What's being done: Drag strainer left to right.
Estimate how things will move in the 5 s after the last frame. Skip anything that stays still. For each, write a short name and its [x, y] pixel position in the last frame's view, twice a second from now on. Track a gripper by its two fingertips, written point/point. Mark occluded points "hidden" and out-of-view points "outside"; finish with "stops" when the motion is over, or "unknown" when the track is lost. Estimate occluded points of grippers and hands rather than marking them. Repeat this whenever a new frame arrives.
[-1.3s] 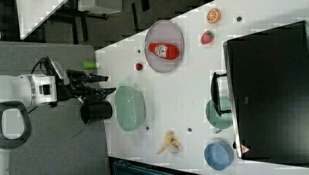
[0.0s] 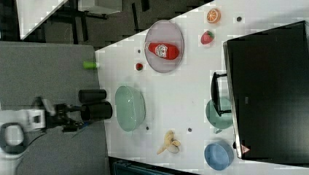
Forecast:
green oval strainer: [130, 108] [130, 108] [130, 108] [132, 109] [136, 110] [140, 111] [149, 109] [161, 106] [174, 103] [183, 103] [186, 103]
black robot gripper: [86, 108]/[91, 123] [106, 104]/[109, 120] [125, 101]/[128, 118] [135, 99]/[138, 117] [139, 99]/[142, 118] [142, 99]/[146, 119] [154, 96]/[156, 118] [169, 93]/[169, 116] [184, 89]/[183, 113] [196, 88]/[195, 114] [184, 89]/[185, 113]

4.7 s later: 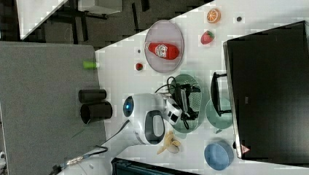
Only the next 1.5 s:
black robot gripper: [200, 89]/[198, 115] [171, 88]/[175, 111] [142, 97]/[147, 119] [112, 113]/[117, 135]

